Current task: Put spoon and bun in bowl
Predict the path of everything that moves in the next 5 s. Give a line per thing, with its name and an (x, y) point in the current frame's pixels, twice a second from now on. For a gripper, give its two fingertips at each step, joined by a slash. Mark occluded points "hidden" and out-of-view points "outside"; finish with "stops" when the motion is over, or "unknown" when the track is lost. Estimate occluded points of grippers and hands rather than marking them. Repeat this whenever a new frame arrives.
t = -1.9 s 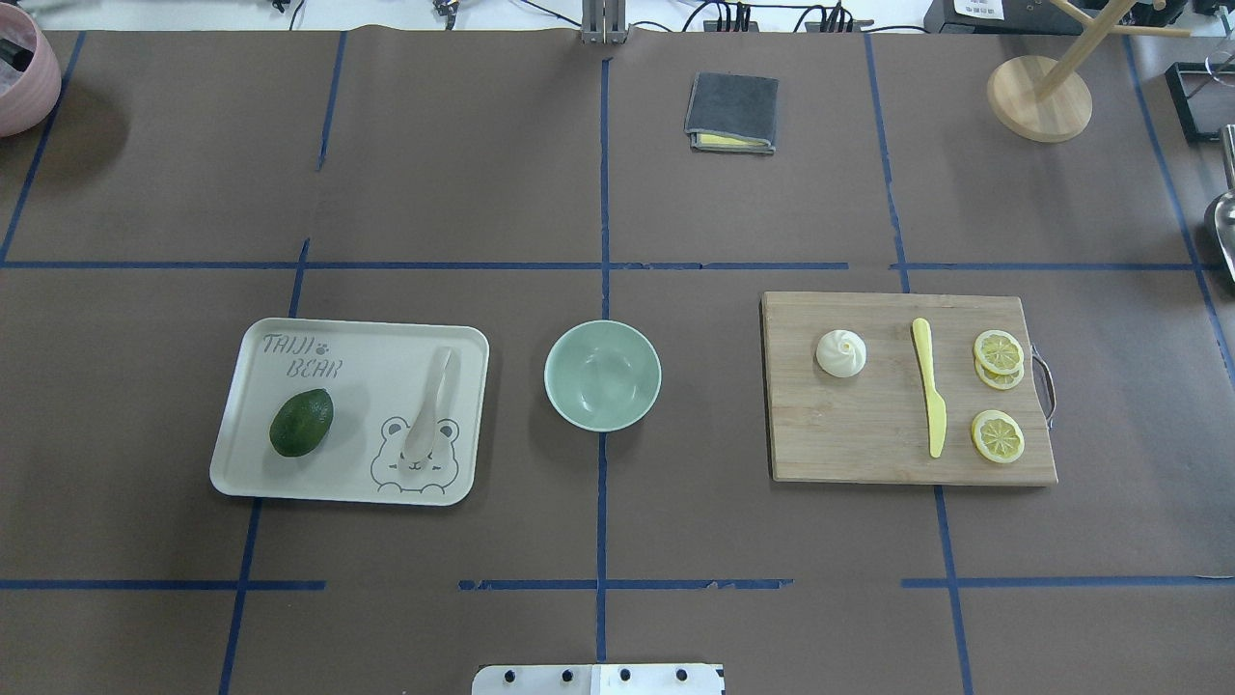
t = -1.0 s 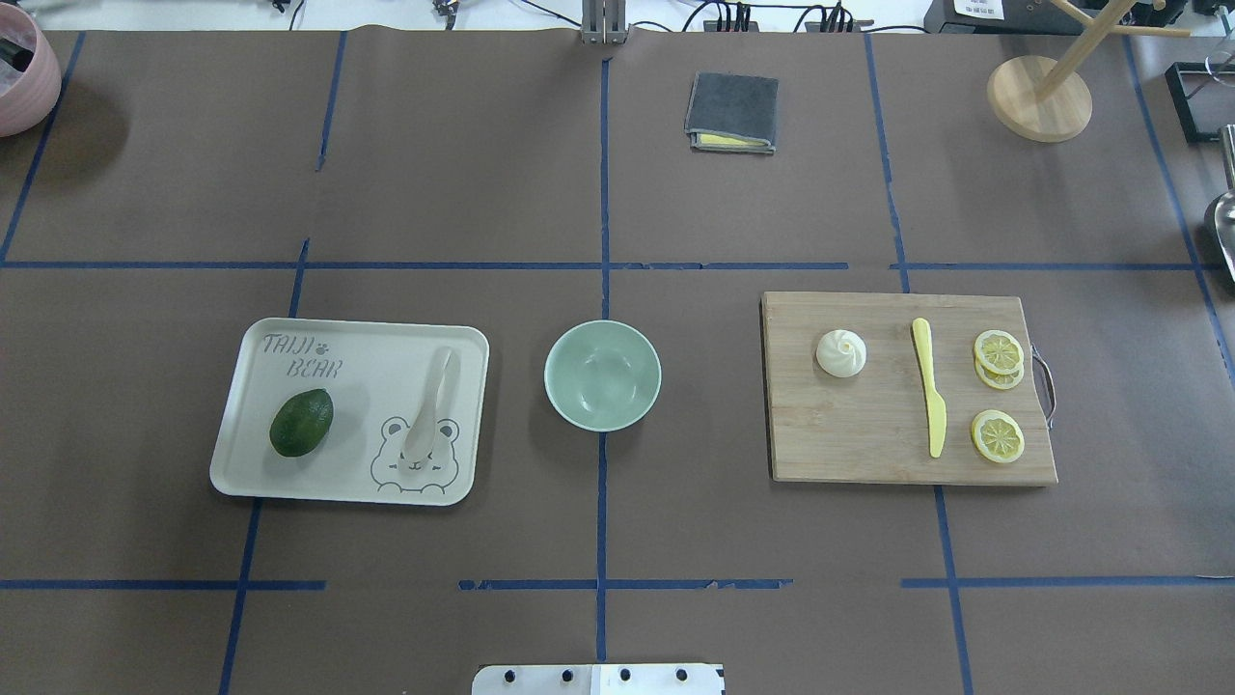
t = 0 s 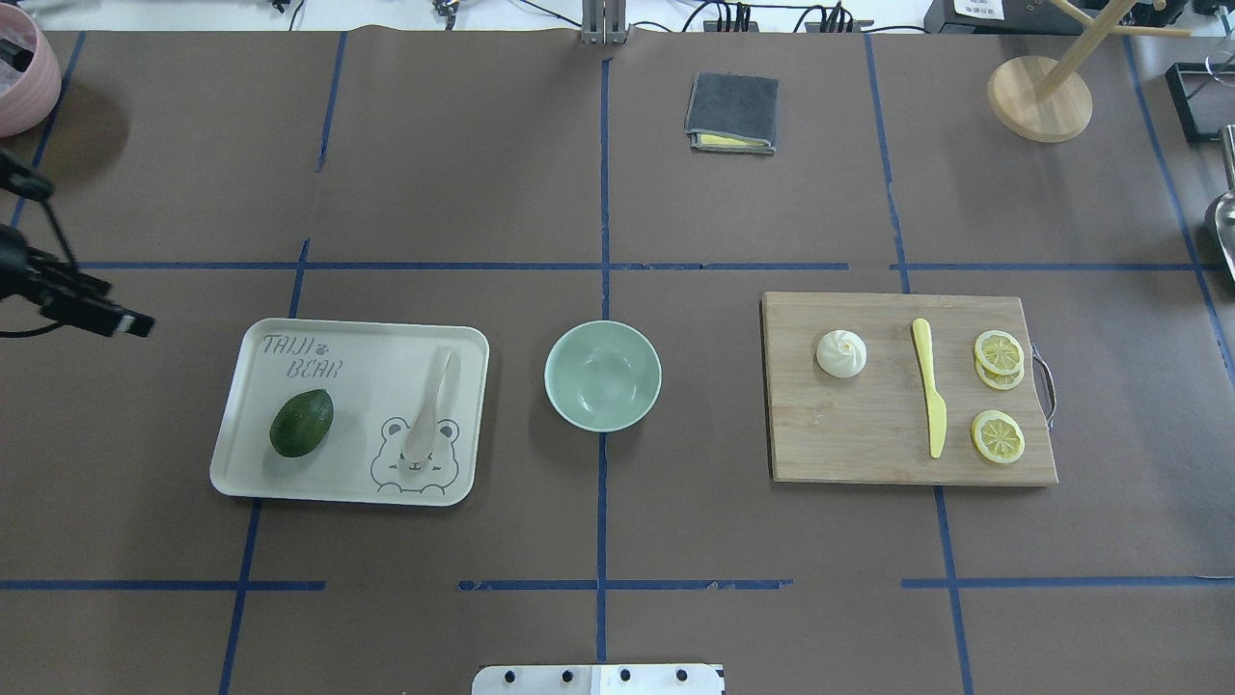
white ceramic spoon: (426, 411) (426, 411) (426, 411) (426, 411) (426, 411) (425, 409) (452, 380) (556, 344) (598, 353) (604, 361) (604, 361)
robot's left gripper: (105, 294)/(144, 328) (334, 320)/(386, 346) (397, 351)/(457, 369) (409, 374)/(462, 388) (418, 385)/(454, 395) (429, 389)/(440, 392) (452, 362)/(464, 363) (555, 321)/(568, 321) (596, 329)/(608, 328) (550, 305)/(602, 304) (442, 266)/(494, 270)
robot's right gripper: outside outside outside outside outside outside outside (1193, 280)/outside (1098, 289)/(1166, 299) (972, 295)/(1045, 300) (845, 330)/(917, 329)

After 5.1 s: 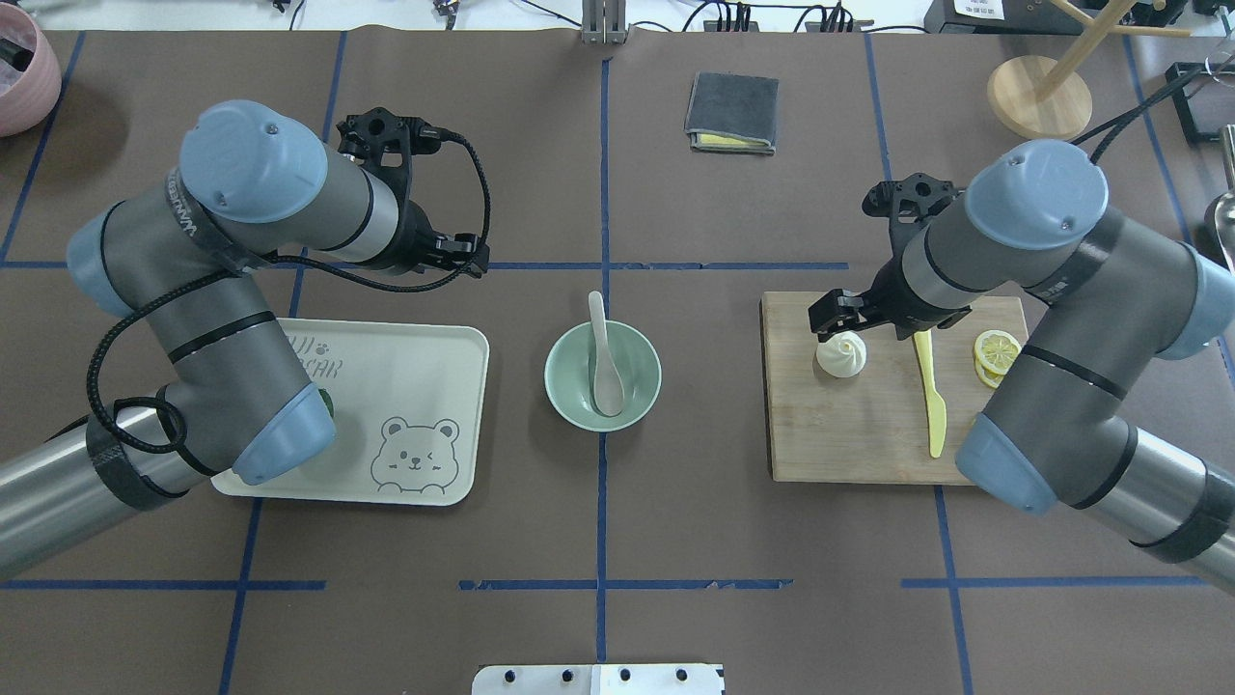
white steamed bun: (841, 353) (841, 353) (841, 353) (838, 351) (832, 347) (826, 344) (734, 351) (633, 375) (594, 391) stops
robot's left gripper: (427, 264)/(480, 268) (420, 264)/(473, 269) (422, 262)/(475, 267) (423, 261)/(477, 266) (422, 263)/(476, 267) (422, 262)/(475, 266) (405, 246)/(461, 251) (366, 222)/(425, 225) (363, 221)/(421, 224) (342, 226)/(399, 231) (231, 226)/(286, 244)
robot's right gripper: (824, 335)/(896, 332) (805, 348)/(875, 343) (806, 354)/(875, 349) (808, 356)/(876, 351) (821, 359)/(865, 356) (814, 347)/(829, 347) (730, 329)/(748, 331) (617, 373)/(645, 379) (581, 375)/(631, 387) (600, 337)/(671, 359) (785, 277)/(858, 297)

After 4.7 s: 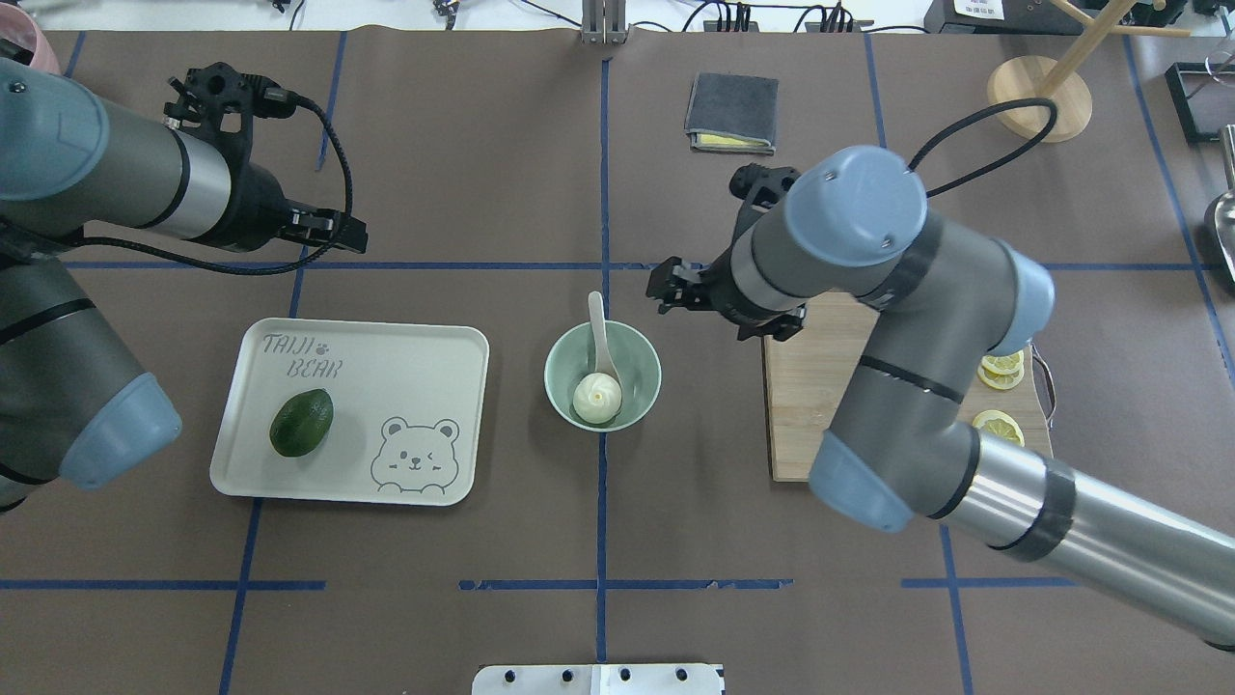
robot's left gripper: (303, 231)/(359, 242) (153, 210)/(209, 236) outside/(22, 208) outside outside outside outside outside outside outside outside
robot's right gripper: (670, 306)/(741, 330) (896, 255)/(969, 270) (1121, 257)/(1197, 256) outside outside outside outside outside outside outside outside

